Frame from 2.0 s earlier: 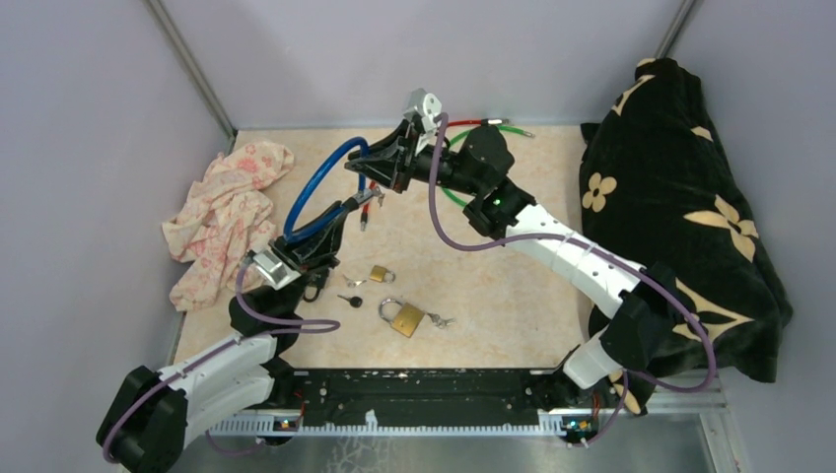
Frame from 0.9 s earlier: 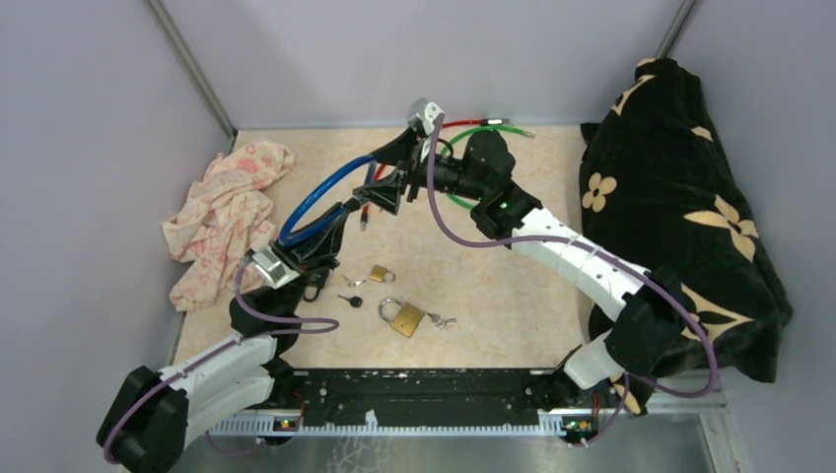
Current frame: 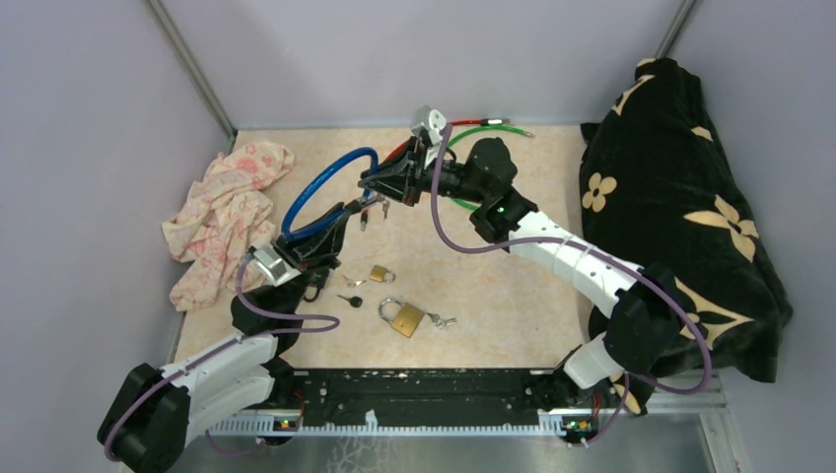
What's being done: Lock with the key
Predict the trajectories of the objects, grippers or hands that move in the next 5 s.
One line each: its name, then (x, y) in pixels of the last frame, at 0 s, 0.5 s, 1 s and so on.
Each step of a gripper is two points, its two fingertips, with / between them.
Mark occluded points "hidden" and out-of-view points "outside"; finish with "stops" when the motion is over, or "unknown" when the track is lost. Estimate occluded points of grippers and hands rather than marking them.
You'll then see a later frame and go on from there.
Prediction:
robot's right gripper: (358, 181)/(358, 178) (361, 223)/(365, 182) (386, 231)/(401, 188) (382, 209)/(396, 179) (376, 210)/(384, 189) (377, 199)/(378, 197) (377, 203)/(377, 201) (380, 212)/(380, 203) (389, 225)/(393, 186) (375, 209)/(379, 175) (365, 184)/(366, 181)

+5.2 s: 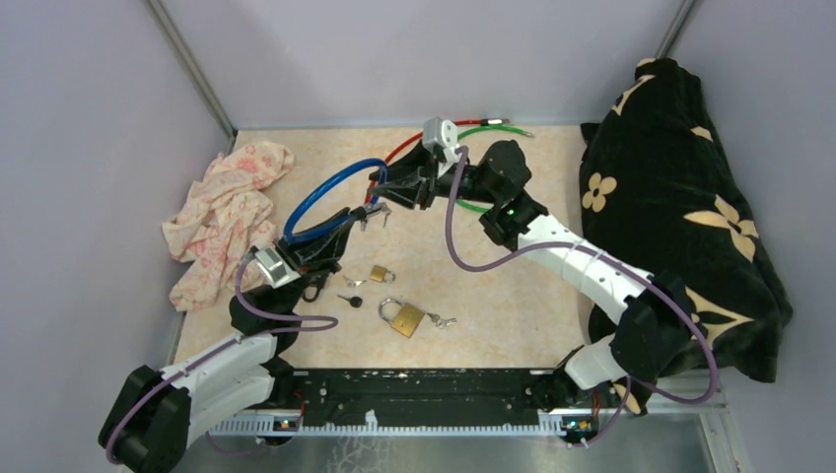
blue cable lock: (336, 201) (338, 206) (339, 206) (338, 207) (318, 199) (321, 191) (328, 192) (329, 195) (329, 196) stops
silver keys of blue lock: (385, 216) (391, 210) (391, 213) (390, 213) (386, 205) (388, 203) (392, 206) (392, 206) (392, 205) (391, 204) (421, 229)
robot's right gripper: (366, 190)/(367, 178) (393, 195)/(398, 169) (387, 201)/(388, 191) (384, 209)/(384, 209) (381, 202)/(381, 201) (383, 216)/(389, 188) (396, 218)/(401, 179) (391, 208)/(391, 191) (385, 208)/(385, 193) (384, 197)/(384, 196) (418, 208)/(418, 206)

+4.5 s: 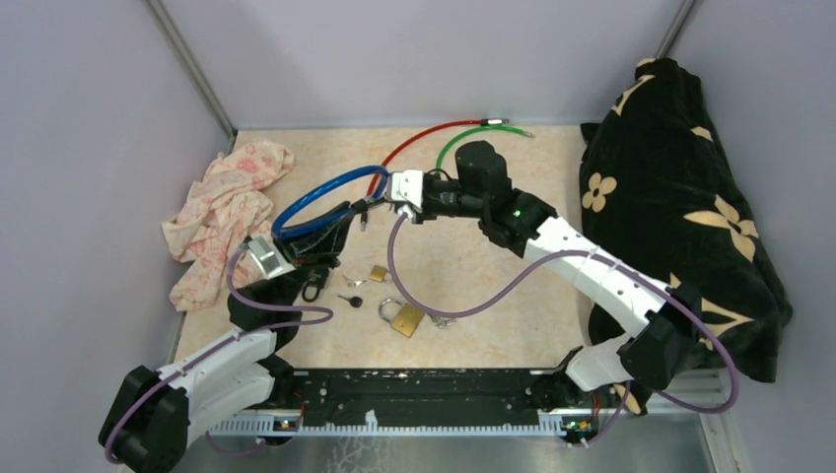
blue cable lock: (332, 201) (334, 200) (336, 199) (337, 199) (337, 199) (336, 198) (332, 195) (353, 192) (448, 255) (479, 284) (489, 290)
silver keys of blue lock: (391, 204) (421, 229) (451, 254) (477, 293) (478, 302) stops
robot's left gripper: (350, 204)/(352, 206) (366, 213)/(367, 215) (354, 208)/(356, 210) (354, 208)/(356, 209) (354, 208)/(356, 209) (354, 208)/(356, 209) (354, 207)/(355, 209) (336, 190)/(365, 219) (328, 187)/(359, 213) stops
robot's right gripper: (384, 197)/(384, 196) (414, 208)/(414, 207) (448, 219)/(448, 218) (473, 292)/(474, 291) (445, 270)/(476, 254) (376, 196)/(392, 161) (374, 175)/(375, 173) (393, 169)/(394, 167) (478, 260)/(480, 260) (515, 293)/(517, 293) (489, 243)/(523, 238)

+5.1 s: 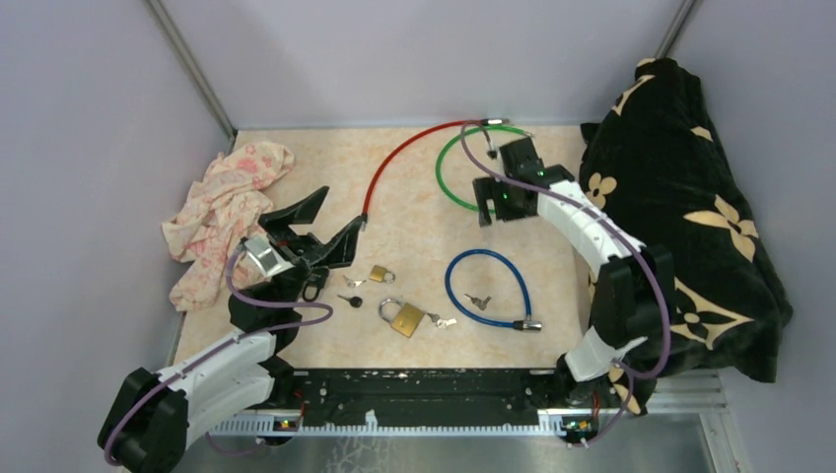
green cable lock: (481, 169) (479, 172) (476, 181) (457, 201) (418, 207) (410, 207) (413, 209) (412, 207) (405, 193) (393, 194) (389, 195)
silver keys of green lock: hidden hidden hidden (498, 249) (461, 249) (440, 247) (438, 248) (435, 247) (421, 236) stops
robot's left gripper: (327, 187)/(358, 214) (337, 190)/(367, 219) (344, 196)/(371, 205) (375, 207)/(397, 205) (388, 209)/(389, 209) (385, 223)/(386, 224) (386, 225)/(388, 226) (385, 226)/(388, 230) (375, 229)/(388, 240) (370, 228)/(382, 237) (364, 228)/(384, 242)
robot's right gripper: (482, 223)/(514, 217) (448, 198)/(469, 189) (447, 206)/(448, 205) (411, 216)/(412, 215) (391, 240)/(396, 230) (449, 189)/(466, 172) (442, 192)/(456, 180) (445, 179)/(446, 177) (436, 155)/(439, 153) (430, 159)/(432, 157) (423, 153)/(425, 151)

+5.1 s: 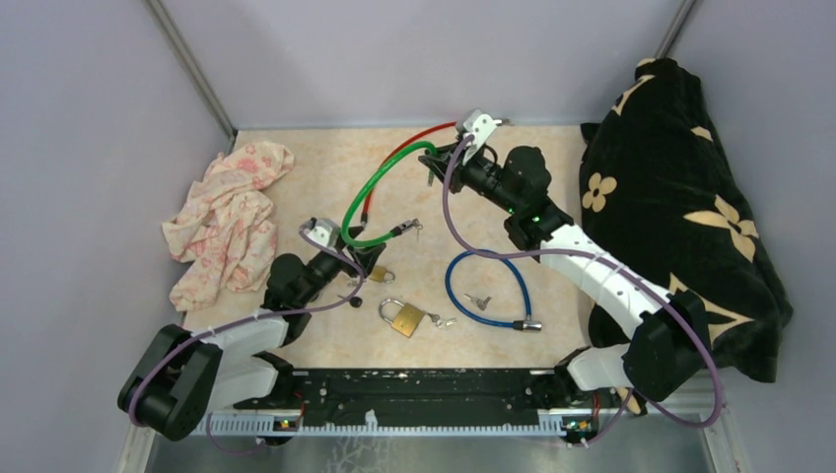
green cable lock: (388, 195) (385, 188) (367, 181) (338, 183) (307, 188) (303, 186) (301, 186) (302, 188) (303, 188) stops
silver keys of green lock: (418, 229) (408, 230) (402, 211) (385, 193) (365, 176) (364, 175) (364, 176) (363, 179) (361, 183) (366, 183) (373, 180)
robot's left gripper: (363, 227)/(384, 241) (370, 227)/(385, 239) (368, 213)/(373, 217) (342, 196)/(345, 198) (326, 187)/(328, 188) stops
robot's right gripper: (421, 154)/(423, 152) (420, 145)/(422, 143) (409, 148)/(411, 146) (357, 150)/(358, 147) (339, 157)/(341, 153) (335, 149)/(336, 145) (332, 153)/(333, 150) (334, 161)/(335, 157) (338, 168)/(340, 162) (350, 201)/(360, 165) (379, 172)/(382, 158)

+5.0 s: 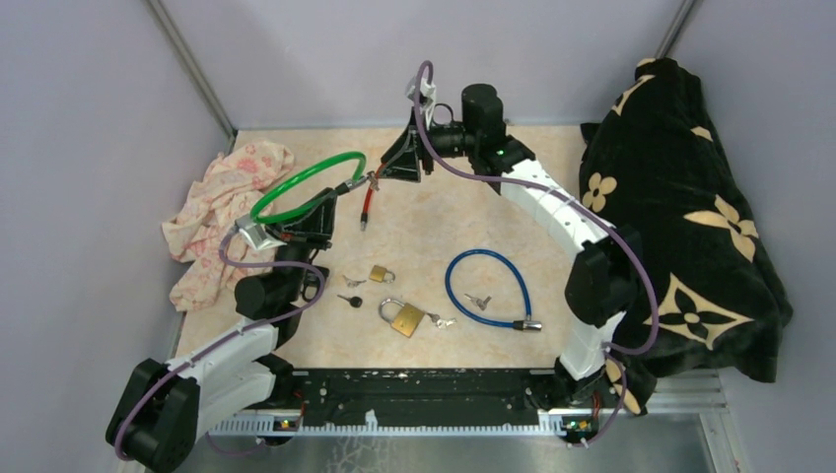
green cable lock: (310, 188) (310, 188) (311, 189) (319, 190) (327, 181) (336, 181) (337, 183) (336, 182) (337, 184) (338, 187) (340, 191)
silver keys of green lock: (374, 180) (375, 182) (377, 185) (385, 196) (389, 200) (390, 205) stops
robot's left gripper: (331, 188)/(333, 189) (330, 188)/(332, 189) (331, 188)/(333, 189) (337, 190)/(339, 191) (350, 194)/(352, 195) (352, 199)/(353, 200) stops
robot's right gripper: (377, 174)/(380, 161) (370, 176)/(370, 169) (366, 180)/(366, 179) (378, 191)/(378, 190) (388, 197)/(388, 196) (388, 207)/(394, 176) (389, 212)/(395, 183) (385, 207)/(387, 197) (384, 202)/(386, 194) (383, 197)/(383, 196) (390, 204)/(390, 202)

